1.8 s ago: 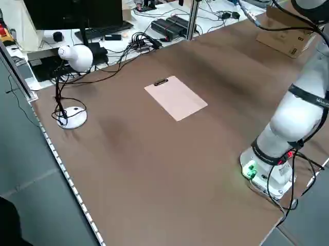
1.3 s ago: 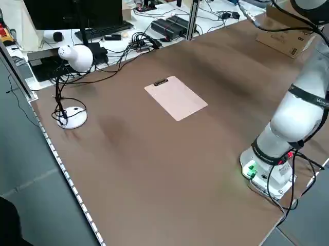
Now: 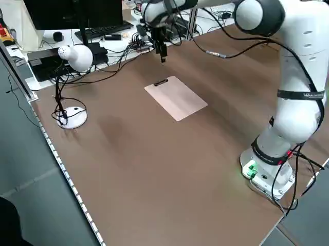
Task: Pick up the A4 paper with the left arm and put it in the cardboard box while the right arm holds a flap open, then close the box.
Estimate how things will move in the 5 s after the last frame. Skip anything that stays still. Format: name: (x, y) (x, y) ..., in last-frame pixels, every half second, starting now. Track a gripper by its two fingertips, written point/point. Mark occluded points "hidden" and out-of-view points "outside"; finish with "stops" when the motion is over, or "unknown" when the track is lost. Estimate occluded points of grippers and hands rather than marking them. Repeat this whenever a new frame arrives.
pale pink A4 paper with black clip: (176, 98) (176, 98) (176, 98) (176, 98) (176, 98) (175, 98) (175, 98) (174, 98) (171, 92) (167, 83) (174, 69)
brown cardboard box: (289, 30) (292, 28) (295, 25) (298, 22) (297, 25) (297, 25) (297, 25) (297, 25) (288, 30) (274, 38) (266, 44)
left gripper: (163, 62)/(161, 56) (165, 68)/(162, 62) (167, 74)/(163, 68) (169, 80)/(164, 74) (166, 87)/(161, 81) (163, 85)/(161, 82) (162, 85)/(161, 82) (162, 84)/(160, 81) (160, 77)/(158, 74) (158, 65)/(156, 62) (165, 51)/(163, 49)

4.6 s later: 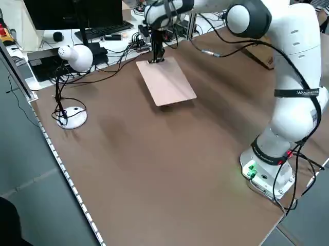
pale pink A4 paper with black clip: (166, 81) (175, 67) (185, 52) (195, 40) (207, 36) (220, 31) (233, 27) (249, 22) (255, 19) (258, 16) (257, 19)
brown cardboard box: (271, 40) (265, 45) (258, 50) (253, 54) (252, 55) stops
left gripper: (157, 63)/(156, 60) (167, 49)/(165, 46) (176, 35)/(175, 32) (186, 23)/(184, 20) (195, 19)/(194, 16) (205, 15)/(204, 12) (216, 11)/(215, 8) (231, 4)/(229, 2) outside outside outside

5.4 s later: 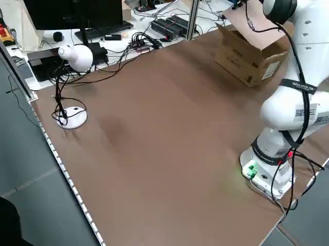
pale pink A4 paper with black clip: (256, 24) (256, 24) (257, 24) (258, 25) (258, 30) (258, 35) (258, 40) (257, 44) (257, 47) hidden hidden
left gripper: (239, 7)/(237, 5) (240, 7)/(238, 5) (240, 7)/(238, 5) (241, 8)/(239, 6) (242, 14)/(240, 11) (243, 19)/(241, 17) (243, 25)/(241, 23) (245, 31)/(241, 28) (247, 34)/(241, 30) (248, 28)/(241, 22) (250, 22)/(242, 14)

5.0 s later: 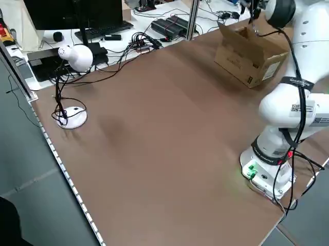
left gripper: (250, 22)/(242, 14) (236, 32)/(231, 26) (222, 42)/(220, 39) (229, 41)/(228, 38) (237, 40)/(235, 38) (243, 39)/(241, 37) (241, 34)/(239, 32) (240, 29)/(238, 27) (231, 22)/(229, 20) (221, 15)/(218, 14) outside

